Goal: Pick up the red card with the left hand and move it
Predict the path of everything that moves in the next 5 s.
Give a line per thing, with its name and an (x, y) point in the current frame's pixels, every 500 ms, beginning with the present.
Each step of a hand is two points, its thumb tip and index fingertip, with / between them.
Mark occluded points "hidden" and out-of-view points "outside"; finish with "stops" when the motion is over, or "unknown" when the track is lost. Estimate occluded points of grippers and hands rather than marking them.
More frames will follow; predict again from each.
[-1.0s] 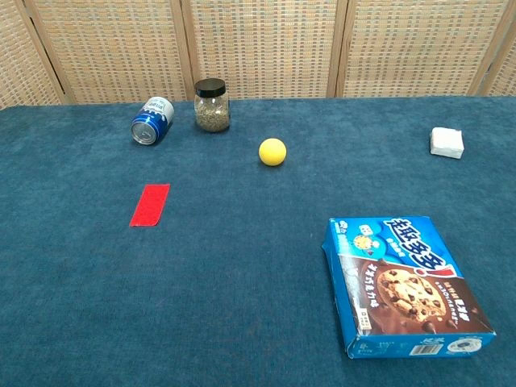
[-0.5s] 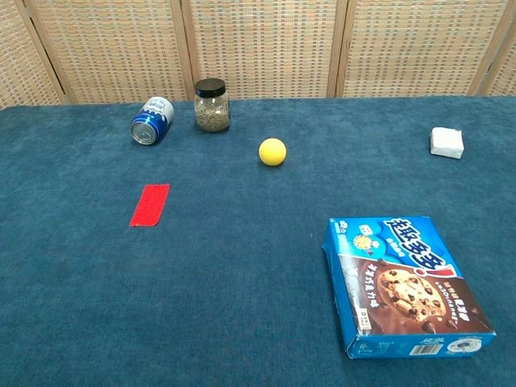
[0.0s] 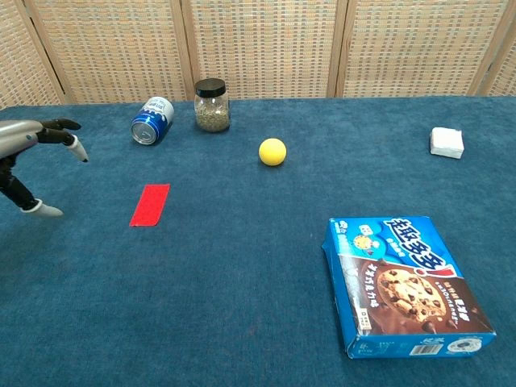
left robot hand: (61, 214)/(85, 160) (102, 219)/(115, 185) (119, 226)/(131, 193) (132, 228)/(144, 195) (148, 199)/(156, 170) (127, 217)/(138, 189) (131, 218)/(135, 199) (131, 221)/(134, 205) (133, 222)/(137, 210) (139, 213)/(141, 212) (139, 213)/(142, 212)

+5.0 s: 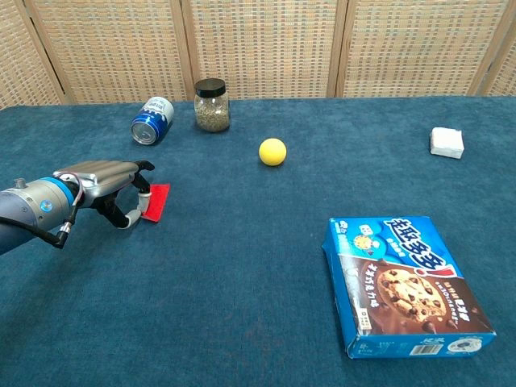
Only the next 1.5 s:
red card: (153, 202) (153, 189) (175, 117) (220, 148)
left robot hand: (139, 213)/(142, 212) (148, 177)/(151, 175) (168, 100)/(171, 98) (207, 122)/(211, 120)

